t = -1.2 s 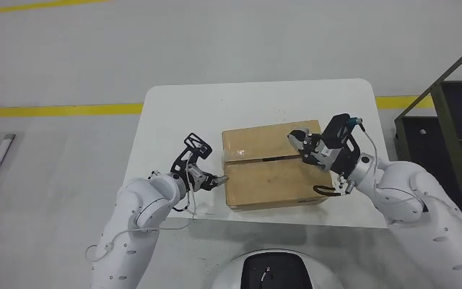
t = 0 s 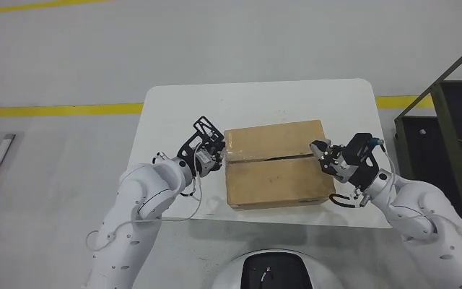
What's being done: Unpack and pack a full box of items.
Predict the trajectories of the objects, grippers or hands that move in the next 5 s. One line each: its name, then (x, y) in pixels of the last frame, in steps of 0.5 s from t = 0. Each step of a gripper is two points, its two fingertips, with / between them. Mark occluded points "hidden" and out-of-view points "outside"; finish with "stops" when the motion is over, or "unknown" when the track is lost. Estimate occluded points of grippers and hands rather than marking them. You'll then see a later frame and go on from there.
robot's left gripper: (224, 146)/(227, 148) (244, 148)/(244, 148) (251, 155)/(252, 155) (252, 158)/(252, 158) (255, 158)/(255, 159) (262, 161)/(262, 161) (255, 148)/(266, 166) (239, 136)/(265, 175) (180, 128)/(217, 158) (177, 134)/(214, 165) (186, 132)/(221, 163)
robot's right gripper: (310, 143)/(310, 143) (309, 146)/(310, 146) (310, 147)/(310, 147) (307, 152)/(316, 143) (324, 147)/(337, 136) (338, 149)/(354, 139) (349, 145)/(371, 135) (363, 140)/(387, 132) (289, 147)/(289, 147) (270, 157)/(270, 156) (308, 148)/(308, 148)

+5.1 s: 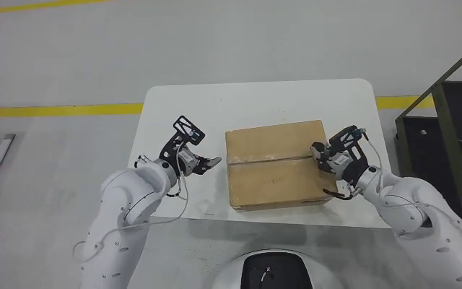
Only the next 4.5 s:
robot's left gripper: (187, 131)/(222, 162) (186, 129)/(221, 160) (160, 128)/(200, 154) (169, 129)/(207, 157) (147, 127)/(188, 152) (159, 130)/(199, 158) (170, 130)/(208, 159) (174, 130)/(211, 159) (182, 129)/(219, 160) (188, 127)/(224, 160)
robot's right gripper: (310, 147)/(311, 147) (326, 143)/(326, 143) (284, 133)/(285, 133) (348, 134)/(348, 134) (243, 160)/(243, 159) (248, 160)/(249, 160) (267, 159)/(267, 158) (288, 155)/(288, 154) (308, 152)/(308, 152) (364, 126)/(365, 126)

